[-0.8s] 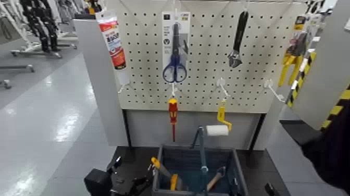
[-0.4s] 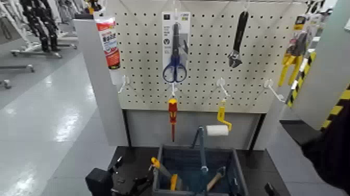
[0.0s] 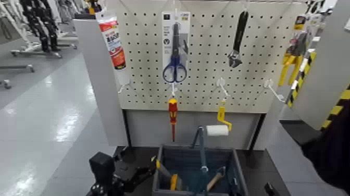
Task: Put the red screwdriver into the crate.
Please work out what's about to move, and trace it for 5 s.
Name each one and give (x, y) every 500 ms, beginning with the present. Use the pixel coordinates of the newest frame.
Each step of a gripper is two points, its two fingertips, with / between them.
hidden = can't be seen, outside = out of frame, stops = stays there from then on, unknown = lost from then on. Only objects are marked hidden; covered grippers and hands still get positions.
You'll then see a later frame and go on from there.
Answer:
red screwdriver: (173, 118) (173, 118) (173, 118) (173, 118) (173, 118) (173, 118) (174, 119) (176, 121) (178, 123) (179, 137) (181, 152)
robot's left gripper: (128, 150)/(155, 160) (139, 134)/(163, 145) (148, 122)/(170, 135) (157, 113)/(177, 127) (163, 106)/(181, 121) (172, 106)/(183, 115) (178, 109)/(181, 112) (179, 109)/(183, 112) (181, 112)/(185, 115) (182, 127)/(186, 129) (183, 143)/(187, 144)

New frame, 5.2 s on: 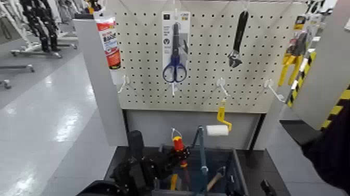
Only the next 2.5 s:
red screwdriver: (182, 158) (183, 174) (179, 174) stops
robot's left gripper: (184, 148)/(188, 149) (178, 148)/(190, 152) (169, 139)/(187, 145) (148, 124)/(173, 133) (124, 137)/(153, 145) (113, 155)/(144, 161)

